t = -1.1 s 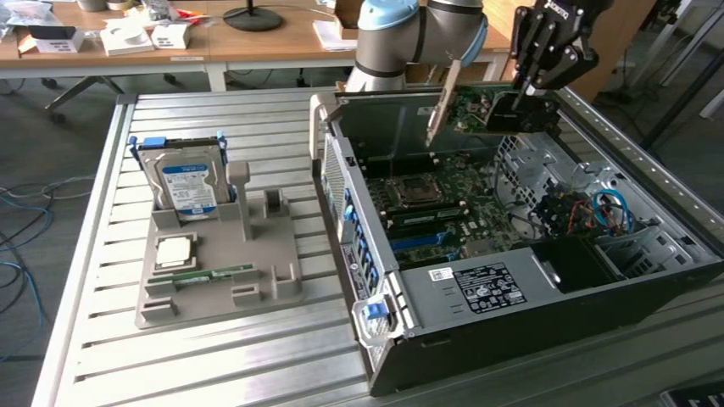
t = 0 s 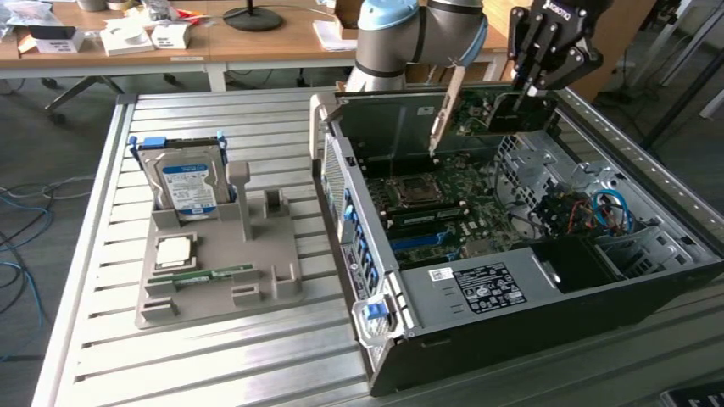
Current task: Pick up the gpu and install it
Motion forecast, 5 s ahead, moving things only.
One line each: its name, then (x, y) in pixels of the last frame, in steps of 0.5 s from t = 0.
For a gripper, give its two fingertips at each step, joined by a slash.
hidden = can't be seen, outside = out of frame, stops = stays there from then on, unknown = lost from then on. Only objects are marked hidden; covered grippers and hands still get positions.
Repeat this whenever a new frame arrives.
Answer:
graphics card: (498, 110) (498, 112) (495, 117) (492, 121) (490, 123) (488, 124) (486, 127) (483, 131) (480, 137) (476, 142) (472, 148)
gripper: (514, 98)/(521, 106) (516, 100)/(523, 108) (512, 106)/(519, 113) (509, 112)/(516, 119) (508, 113)/(515, 121) (506, 113)/(513, 121) (504, 114)/(510, 122) (501, 120)/(507, 128) (497, 126)/(504, 134) (494, 132)/(500, 139) (491, 137)/(497, 145)

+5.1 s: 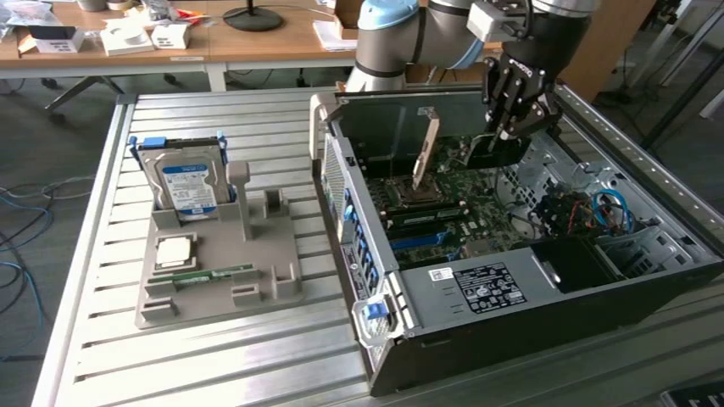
graphics card: (472, 149) (470, 154) (467, 159) (465, 164) (463, 169) (461, 173) (458, 178) (455, 184) (452, 185) stops
gripper: (491, 139)/(497, 146) (488, 144)/(495, 152) (486, 149)/(492, 157) (484, 154)/(489, 162) (482, 158)/(488, 165) (480, 162)/(485, 170) (477, 167)/(483, 175) (475, 172)/(480, 179) (474, 172)/(480, 180) (470, 173)/(475, 181) (468, 174)/(474, 182)

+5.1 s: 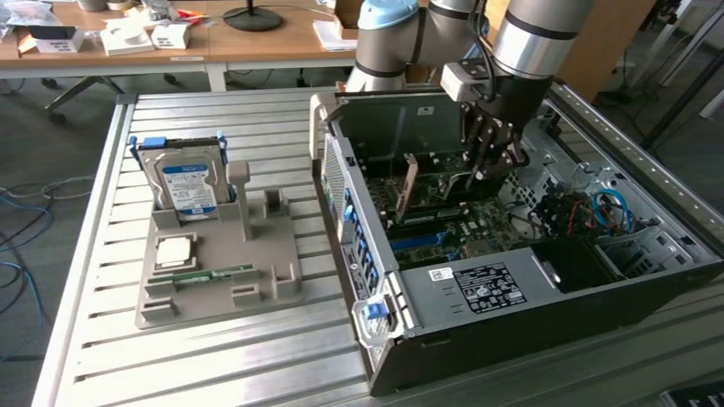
graphics card: (448, 189) (450, 193) (447, 195) (444, 196) (444, 199) (442, 200) (440, 202) (439, 204) (437, 206) (435, 208) (433, 210)
gripper: (469, 175)/(474, 183) (471, 180)/(477, 188) (470, 181)/(476, 189) (466, 183)/(471, 191) (467, 187)/(472, 195) (466, 188)/(471, 196) (463, 189)/(469, 197) (461, 191)/(466, 200) (459, 193)/(465, 202) (457, 196)/(463, 204) (455, 198)/(460, 207)

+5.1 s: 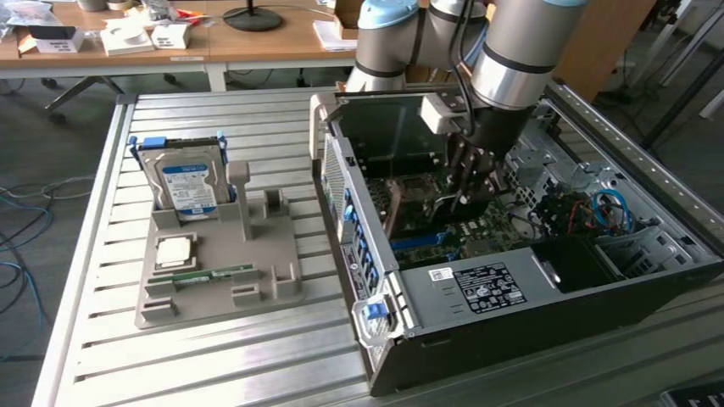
graphics card: (432, 210) (430, 211) (429, 212) (427, 213) (425, 214) (423, 215) (421, 216) stops
gripper: (455, 199)/(460, 207) (453, 200)/(459, 208) (450, 201)/(455, 209) (447, 202)/(453, 210) (446, 204)/(451, 213) (444, 205)/(449, 214) (442, 206)/(447, 214) (441, 205)/(446, 213) stops

